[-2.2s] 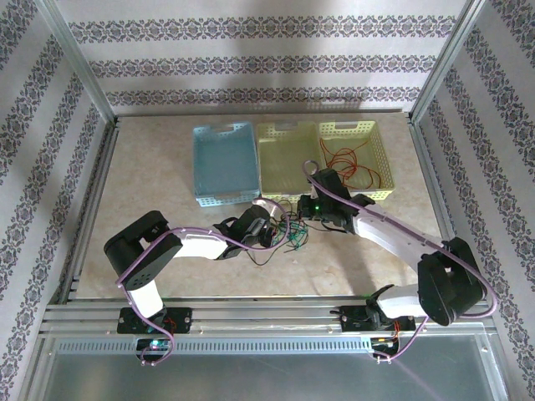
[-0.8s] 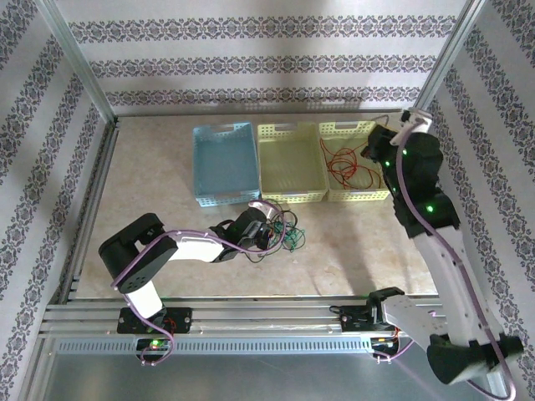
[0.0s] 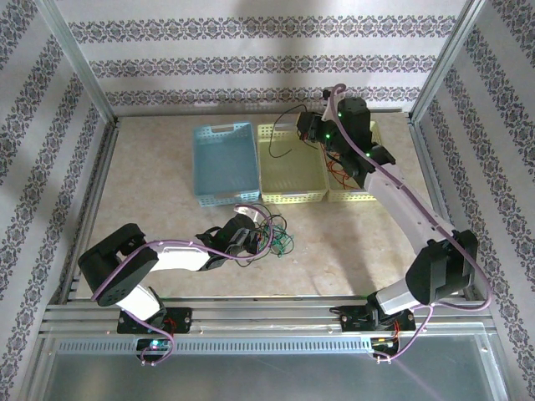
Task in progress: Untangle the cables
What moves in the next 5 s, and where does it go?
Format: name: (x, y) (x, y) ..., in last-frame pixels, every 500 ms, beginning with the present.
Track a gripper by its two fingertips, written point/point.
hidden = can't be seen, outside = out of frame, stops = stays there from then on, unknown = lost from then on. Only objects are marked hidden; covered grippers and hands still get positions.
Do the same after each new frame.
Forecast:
black cable: (291, 132) (293, 142) (294, 152) (296, 162) stops
black cable: (263, 239) (262, 239) (261, 239) (260, 240) (259, 240) (258, 238) (258, 235) (257, 229) (257, 217) (253, 203) (244, 193)
black cable: (271, 227) (272, 227) (273, 227) (274, 227) (274, 227) (274, 226) (275, 224) (279, 222) (287, 219) (292, 217) (295, 222)
black cable: (276, 234) (277, 234) (278, 234) (279, 234) (279, 234) (280, 233) (280, 231) (284, 228) (293, 224) (300, 222) (307, 219)
short green cable: (276, 238) (278, 238) (279, 238) (281, 237) (280, 237) (279, 235) (279, 233) (282, 229) (290, 222) (298, 218) (303, 220)
long green cable: (281, 241) (282, 241) (283, 241) (284, 241) (283, 240) (282, 238) (282, 236) (285, 232) (293, 225) (301, 221) (307, 225)
robot's left gripper: (259, 232)/(259, 232) (259, 231)/(259, 231) (262, 228)/(262, 228) (259, 222)/(269, 225) (256, 218)/(271, 224) (257, 221)/(267, 222) (270, 216)/(270, 216) (268, 201)/(268, 201) (241, 179)/(241, 179) (202, 149)/(202, 149) (170, 141)/(170, 141)
robot's right gripper: (300, 117)/(300, 117) (292, 147)/(292, 147) (300, 148)/(311, 152) (282, 220)/(293, 218) (287, 225)/(298, 223) (288, 225)/(298, 223) (280, 230)/(292, 226) (286, 236)/(289, 235) (302, 229)/(303, 229) (307, 228)/(307, 228) (316, 227)/(316, 227)

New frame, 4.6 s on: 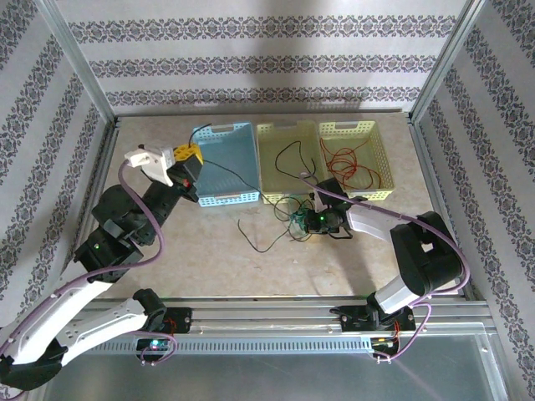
black cable: (251, 200) (242, 191) (230, 168) (190, 152) (194, 148) (270, 127) (288, 162) (288, 166) (288, 170) stops
black cable: (293, 217) (296, 224) (300, 224) (303, 221) (303, 221) (304, 221) stops
black cable: (301, 221) (308, 218) (316, 216) (324, 215) stops
short green cable: (299, 218) (304, 221) (312, 220) (320, 219) (314, 221) stops
long green cable: (303, 221) (309, 226) (316, 224) (323, 220) stops
robot's left gripper: (196, 147)/(196, 147) (174, 139)/(174, 139) (187, 110)/(187, 110) (116, 113)/(116, 113) (181, 84)/(181, 84) (246, 45)/(246, 45) (283, 113)/(283, 113) (276, 156)/(282, 155) (273, 138)/(298, 138) (262, 200)/(286, 205) (295, 225)/(309, 238)
robot's right gripper: (308, 227)/(309, 227) (317, 227)/(318, 227) (327, 228)/(327, 228) (339, 227)/(340, 228) (335, 222)/(335, 223) (335, 218)/(335, 218) (335, 218)/(336, 218) (334, 219)/(335, 219) stops

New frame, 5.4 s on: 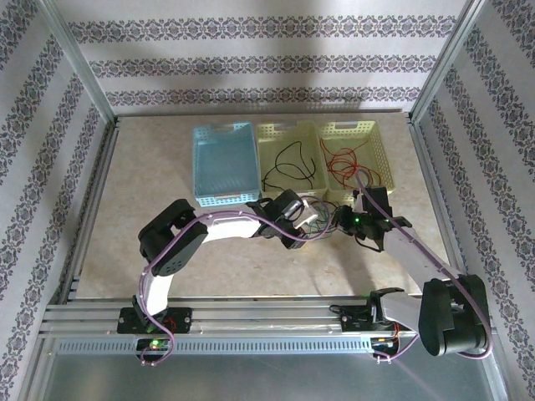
black cable: (310, 222) (305, 218) (290, 200) (279, 188) (283, 162) (287, 147) (286, 152) (285, 154) (285, 152) stops
long green cable: (324, 223) (331, 221) (338, 227) (335, 228) (331, 228) stops
robot's left gripper: (298, 234)/(303, 240) (294, 229)/(294, 229) (267, 201)/(267, 201) (259, 184)/(259, 184) (262, 144)/(262, 144) (275, 108)/(275, 108) (289, 146)/(289, 146) (285, 136)/(304, 136) (298, 159)/(319, 164) (287, 208)/(308, 216) (299, 196)/(319, 204)
robot's right gripper: (334, 220)/(334, 221) (347, 217)/(347, 218) (348, 218)/(350, 219) (353, 221)/(361, 231) (353, 222)/(362, 232) (351, 220)/(360, 230) (349, 219)/(358, 228) (348, 220)/(357, 228) (343, 222)/(353, 230) (328, 222)/(336, 227) (343, 230)/(343, 230)

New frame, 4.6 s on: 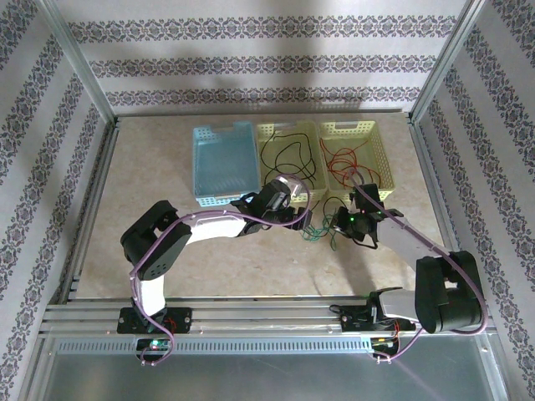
black cable: (324, 213) (331, 219) (332, 220) (332, 221) (323, 223) (303, 226) (298, 227) (297, 227) (298, 227) (307, 228) (330, 216)
short green cable: (313, 231) (313, 231) (315, 233) (316, 234) (314, 226) (308, 206) (303, 204) (301, 207) (301, 206) (305, 207) (313, 208)
long green cable: (331, 228) (332, 231) (332, 233) (332, 235) (335, 239) (339, 244) stops
robot's left gripper: (287, 207)/(307, 215) (303, 197)/(322, 204) (312, 208)/(328, 216) (313, 210)/(320, 214) (314, 211)/(314, 211) (308, 178)/(308, 178) (301, 175)/(301, 175) (296, 181)/(296, 181) (295, 177)/(295, 177) (296, 186)/(296, 186) (302, 198)/(302, 198)
robot's right gripper: (333, 225)/(335, 226) (345, 230)/(345, 230) (346, 229)/(346, 229) (345, 227)/(345, 227) (348, 228)/(348, 229) (351, 231)/(351, 231) (334, 221)/(344, 226) (308, 214)/(320, 212) (287, 225)/(294, 221) (318, 211)/(318, 211) (337, 208)/(337, 208)

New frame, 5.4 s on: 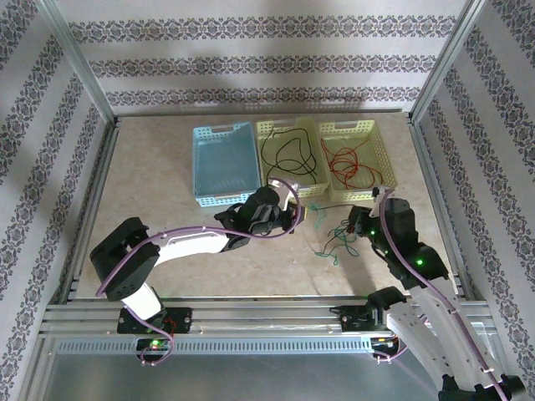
black cable: (341, 220) (359, 200) (331, 190) (303, 179) (285, 173) stops
short green cable: (316, 213) (284, 234) (283, 234) (282, 235) (281, 235) (279, 236) (276, 233) (282, 225) (287, 216) (296, 209) (260, 176)
robot's left gripper: (303, 209)/(304, 209) (280, 226)/(289, 230) (266, 210)/(286, 217) (250, 211)/(273, 217) (261, 225)/(277, 233) (272, 230)/(281, 236) (275, 228)/(275, 228) (284, 214)/(284, 214) (284, 211)/(284, 211) (279, 205)/(279, 205) (244, 179)/(244, 179)
robot's right gripper: (354, 209)/(354, 209) (364, 191)/(364, 191) (337, 139)/(337, 139) (295, 142)/(301, 142) (305, 157)/(317, 158) (320, 186)/(332, 187) (304, 206)/(315, 205) (290, 211)/(298, 210) (291, 213)/(291, 213) (320, 203)/(320, 203) (324, 198)/(335, 202)

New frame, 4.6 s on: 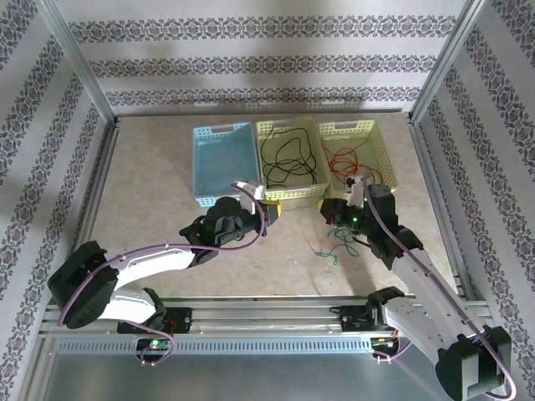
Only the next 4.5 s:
short green cable: (298, 208) (251, 168) (246, 173) (240, 178) stops
long green cable: (339, 244) (339, 244) (339, 244) (339, 244) (339, 244) (337, 239) (330, 228) (325, 225) (321, 214) (315, 195)
robot's left gripper: (278, 204)/(278, 204) (232, 174)/(232, 174) (217, 167)/(228, 162) (256, 168)/(278, 170) (316, 242)/(327, 260) (324, 255)/(324, 255) (323, 234)/(323, 234) (322, 237)/(322, 237) (296, 205)/(296, 205) (298, 193)/(298, 193)
robot's right gripper: (322, 203)/(322, 203) (325, 198)/(336, 202) (325, 203)/(338, 207) (332, 217)/(346, 222) (351, 219)/(364, 227) (350, 224)/(362, 233) (341, 219)/(353, 227) (336, 220)/(343, 224) (341, 221)/(341, 221) (355, 213)/(368, 219)

